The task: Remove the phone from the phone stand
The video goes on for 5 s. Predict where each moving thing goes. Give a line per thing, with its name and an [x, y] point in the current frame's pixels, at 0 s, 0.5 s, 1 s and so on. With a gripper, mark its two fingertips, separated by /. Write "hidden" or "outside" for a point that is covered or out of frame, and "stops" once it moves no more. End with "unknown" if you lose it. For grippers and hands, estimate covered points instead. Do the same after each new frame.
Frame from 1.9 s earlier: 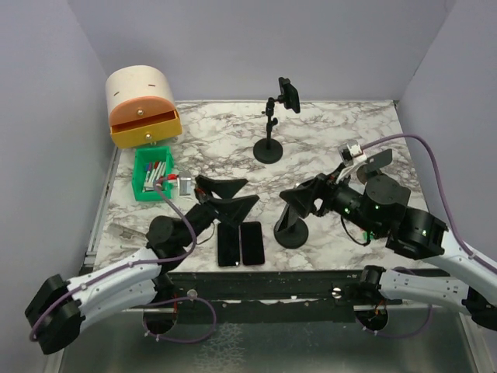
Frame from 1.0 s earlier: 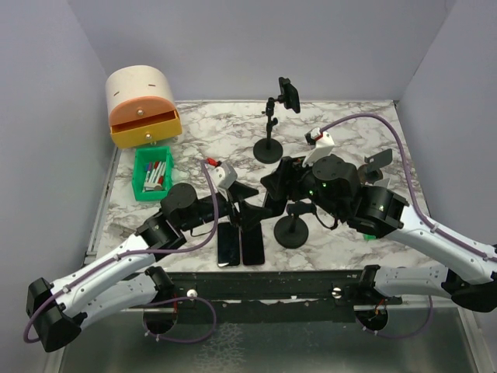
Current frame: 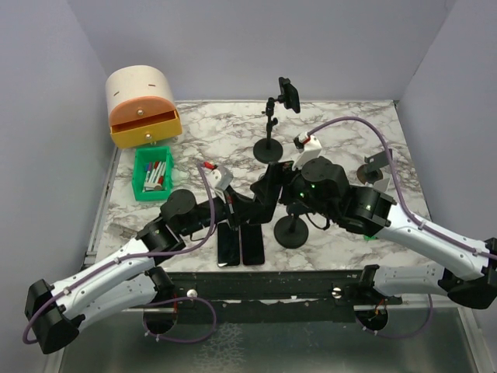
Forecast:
black smartphone: [269, 193] [237, 204] [204, 216] [202, 226] [204, 228] [206, 230] [206, 231] stops
robot's left gripper: [264, 204]/[264, 204] [230, 206]/[230, 206] [200, 222]/[200, 222] [201, 227]/[201, 227] [204, 228]/[204, 228] [208, 232]/[209, 232] [200, 233]/[210, 230] [194, 230]/[207, 227] [191, 201]/[210, 197] [192, 188]/[215, 186] [191, 187]/[214, 186]
robot's right gripper: [253, 185]/[279, 179] [262, 186]/[288, 179] [272, 198]/[297, 190] [274, 197]/[299, 189] [273, 198]/[298, 189] [273, 198]/[297, 188] [272, 198]/[298, 187] [274, 197]/[299, 187] [283, 199]/[312, 192] [282, 210]/[310, 203] [285, 211]/[310, 205]

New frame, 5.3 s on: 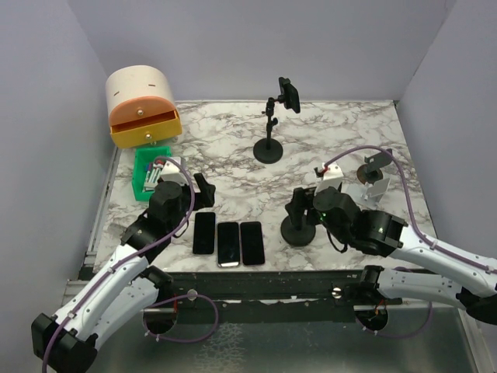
short black phone stand: [300, 223] [330, 175] [335, 151] [350, 142] [353, 139] stops
tall black jointed phone stand: [270, 134] [270, 134] [270, 134] [270, 134] [270, 134] [270, 134] [270, 134] [270, 134] [271, 138] [273, 159] [275, 170]
black smartphone: [290, 95] [290, 95] [290, 95] [290, 95] [290, 95] [290, 95] [290, 95] [290, 95] [290, 99] [290, 120] [294, 133]
robot's left gripper: [191, 187]/[213, 185] [192, 186]/[214, 185] [195, 185]/[216, 185] [202, 179]/[223, 179] [224, 145]/[248, 148] [242, 116]/[264, 126] [254, 105]/[268, 119] [267, 99]/[275, 111] [273, 107]/[275, 112] [274, 129]/[276, 133] [284, 159]/[285, 164]
robot's right gripper: [289, 204]/[314, 199] [318, 151]/[344, 155] [332, 109]/[356, 118] [355, 105]/[377, 115] [352, 105]/[376, 116] [369, 75]/[394, 92] [343, 115]/[360, 123] [334, 137]/[352, 141] [328, 151]/[349, 152] [331, 152]/[356, 147] [309, 160]/[326, 164]

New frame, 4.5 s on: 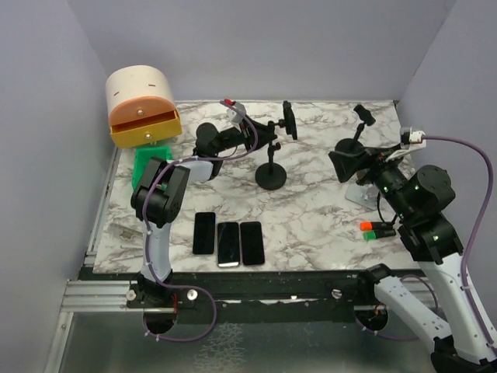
tall black jointed phone stand: [273, 159] [275, 170] [277, 180] [279, 186] [279, 186] [279, 187] [276, 190] stops
black smartphone: [290, 120] [294, 133] [298, 146] [300, 156] [300, 156] [301, 157] [297, 162] [294, 166] [293, 162] [296, 160] [298, 159]
robot's left gripper: [274, 129]/[276, 133] [284, 159]/[285, 165] [283, 159]/[285, 165] [283, 159]/[285, 165] [282, 157]/[284, 163] [283, 159]/[285, 164] [277, 165]/[279, 170] [276, 167]/[278, 173] [276, 167]/[278, 173] [279, 164]/[280, 170] [280, 161]/[282, 166]
robot's right gripper: [330, 152]/[356, 147] [309, 160]/[326, 164] [305, 159]/[323, 161] [291, 167]/[299, 165] [305, 178]/[309, 178] [309, 189]/[312, 188] [302, 196]/[322, 184] [295, 185]/[310, 178] [298, 178]/[300, 177] [300, 175]/[303, 173] [300, 173]/[303, 172]

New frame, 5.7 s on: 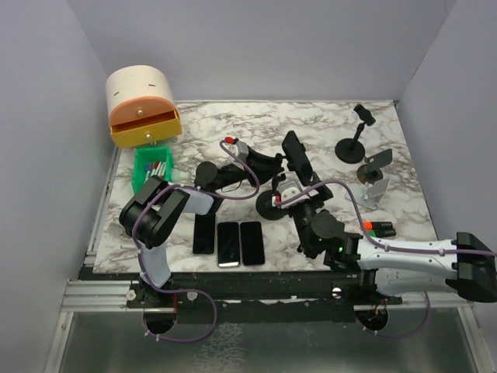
tall black jointed phone stand: [275, 190] [275, 190] [275, 190] [276, 192] [276, 193] [276, 193] [276, 193] [284, 192] [300, 190] stops
black smartphone: [297, 159] [297, 160] [297, 162] [299, 167] [300, 169] [301, 170] [301, 170] [308, 170] [321, 169] stops
robot's left gripper: [280, 160]/[282, 165] [281, 162]/[282, 168] [281, 164]/[282, 170] [282, 168]/[283, 174] [284, 169]/[285, 176] [284, 170]/[285, 176] [284, 170]/[285, 176] [281, 165]/[286, 191] [262, 144]/[273, 165] [294, 158]/[302, 178] [304, 159]/[312, 176]
robot's right gripper: [283, 185]/[311, 171] [288, 185]/[316, 163] [282, 161]/[302, 143] [280, 155]/[297, 133] [283, 157]/[298, 135] [283, 166]/[297, 145] [284, 165]/[295, 148] [290, 165]/[305, 149] [307, 152]/[330, 145] [308, 148]/[331, 145] [308, 148]/[331, 145]

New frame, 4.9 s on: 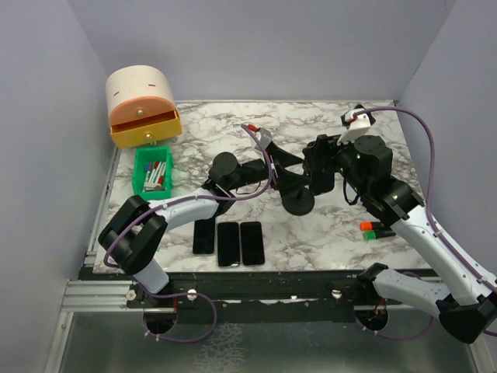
robot's left gripper: [303, 160]/[311, 178] [311, 165]/[313, 169] [312, 167]/[314, 169] [312, 168]/[314, 171] [311, 169]/[313, 172] [303, 166]/[312, 180] [273, 163]/[291, 169] [264, 171]/[284, 174] [297, 170]/[313, 182] [310, 174]/[318, 183] [312, 172]/[315, 175]
robot's right gripper: [308, 148]/[331, 145] [308, 149]/[331, 145] [308, 151]/[332, 147] [305, 154]/[334, 149] [306, 158]/[335, 153] stops

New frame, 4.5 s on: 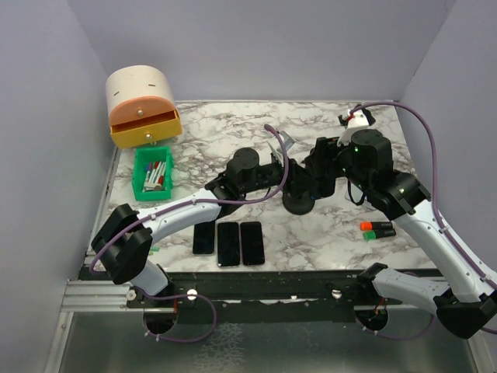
black smartphone: [323, 167] [323, 169] [320, 171] [317, 175] [317, 179] [316, 183] [315, 183] [319, 183] [326, 188] [320, 181] [298, 165]
robot's left gripper: [311, 173]/[318, 182] [312, 172]/[315, 175] [308, 173]/[310, 176] [304, 172]/[306, 174] [304, 174]/[305, 176] [304, 174]/[304, 176] [307, 173]/[308, 175] [307, 174]/[311, 180] [283, 159]/[295, 176] [248, 160]/[266, 183] [251, 165]/[267, 185]
robot's right gripper: [308, 159]/[332, 155] [308, 159]/[332, 155] [307, 160]/[331, 157] [306, 160]/[330, 158] [308, 165]/[331, 161] [307, 169]/[329, 164] [303, 170]/[322, 164] [307, 162]/[325, 153] [321, 176]/[337, 162] [311, 167]/[328, 154] [286, 154]/[302, 143]

